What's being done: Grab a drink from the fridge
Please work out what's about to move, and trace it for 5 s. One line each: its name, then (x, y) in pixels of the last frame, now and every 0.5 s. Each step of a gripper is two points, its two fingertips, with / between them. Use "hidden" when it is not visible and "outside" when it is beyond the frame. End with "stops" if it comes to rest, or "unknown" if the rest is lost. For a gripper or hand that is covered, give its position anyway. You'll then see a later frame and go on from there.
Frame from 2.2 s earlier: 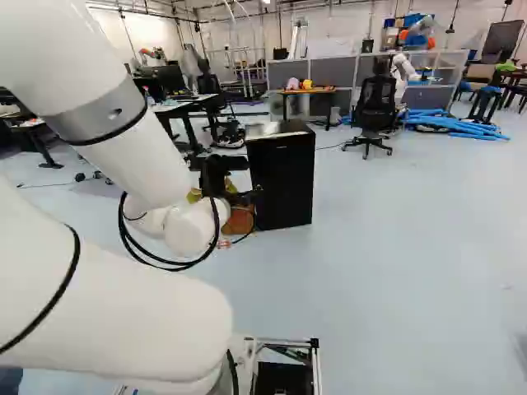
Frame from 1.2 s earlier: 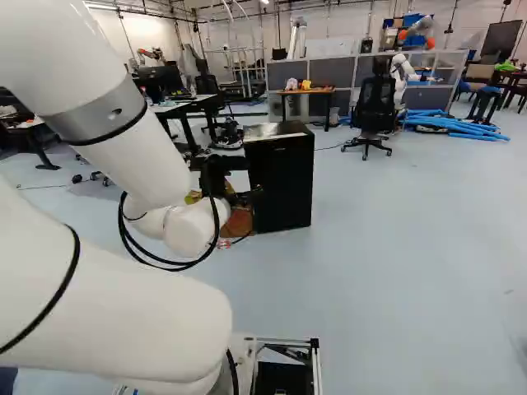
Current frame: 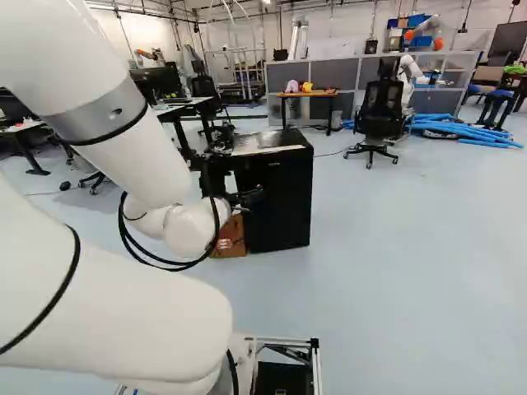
black mini fridge door: (275, 202) (276, 209) (277, 214) (278, 218) (277, 219) stops
black gripper with orange fingertips: (221, 179)/(262, 188) (221, 179)/(262, 188) (221, 179)/(262, 188) (221, 179)/(262, 188) (221, 179)/(262, 188) (221, 179)/(262, 188) (220, 179)/(261, 188) (219, 179)/(260, 188) (217, 181)/(256, 189) (214, 185)/(253, 193) (207, 185)/(245, 193)

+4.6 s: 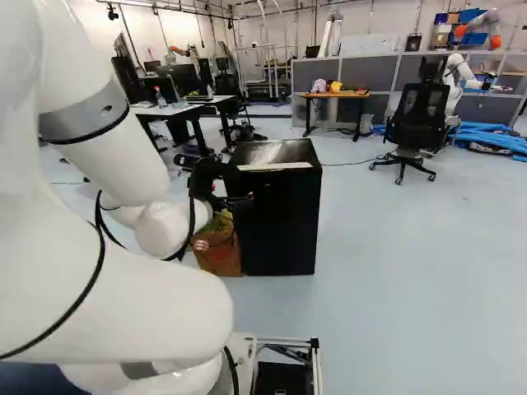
black gripper with orange fingertips: (214, 185)/(252, 193) (205, 185)/(244, 193) (199, 183)/(237, 190) (193, 180)/(230, 186) (189, 179)/(226, 183) (196, 181)/(230, 184) (202, 185)/(234, 187) (206, 185)/(236, 188) (208, 184)/(236, 188) (210, 183)/(236, 188) (212, 181)/(237, 187)

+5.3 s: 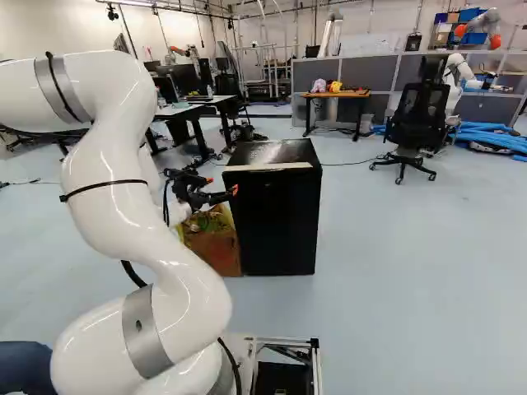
black gripper with orange fingertips: (213, 179)/(238, 186) (217, 177)/(240, 185) (219, 176)/(242, 185) (221, 176)/(243, 185) (223, 175)/(244, 185) (224, 174)/(245, 185) (225, 174)/(246, 186) (226, 174)/(248, 187) (227, 178)/(247, 191) (225, 182)/(243, 195) (226, 183)/(243, 196)

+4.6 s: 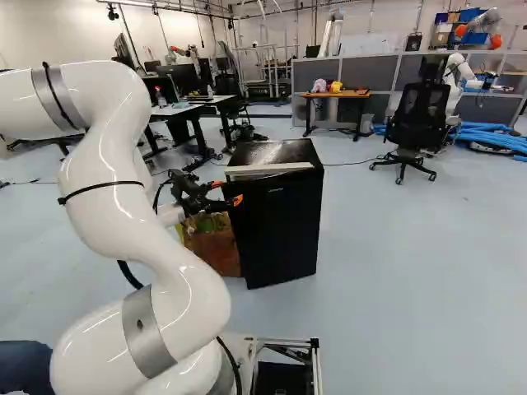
black mini fridge door: (277, 230) (277, 230) (277, 230) (277, 231) (277, 233) (277, 236) (278, 239) (281, 243) (283, 245) (285, 247) (287, 249)
black gripper with orange fingertips: (224, 183)/(242, 196) (226, 183)/(243, 197) (226, 183)/(245, 199) (226, 185)/(247, 202) (229, 187)/(248, 207) (235, 191)/(249, 215) (241, 196)/(250, 223) (245, 202)/(249, 232) (249, 207)/(245, 241) (254, 208)/(247, 243) (260, 209)/(249, 244)

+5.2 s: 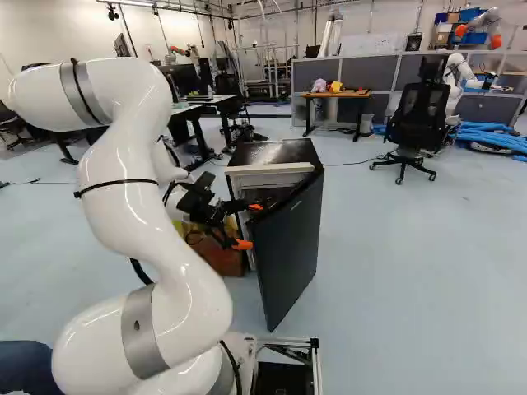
black mini fridge door: (289, 249) (292, 252) (297, 254) (304, 257) (312, 258) (323, 258) (336, 258) (346, 256) stops
black gripper with orange fingertips: (263, 208)/(253, 245) (274, 211)/(259, 248) (287, 214)/(267, 249) (297, 218)/(272, 251) (310, 221)/(281, 251) (325, 221)/(294, 249) (343, 212)/(313, 242) (354, 205)/(328, 236) (349, 195)/(334, 229) (337, 185)/(336, 217) (324, 176)/(332, 203)

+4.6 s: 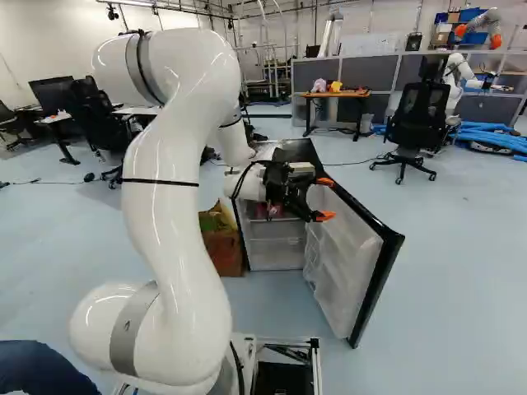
black gripper with orange fingertips: (334, 184)/(336, 214) (321, 174)/(331, 200) (308, 165)/(326, 185) (296, 160)/(320, 174) (279, 162)/(308, 175) (264, 171)/(297, 182) (254, 184)/(288, 194) (244, 197)/(278, 206) (245, 204)/(279, 212) (249, 208)/(280, 216) (251, 211)/(280, 219)

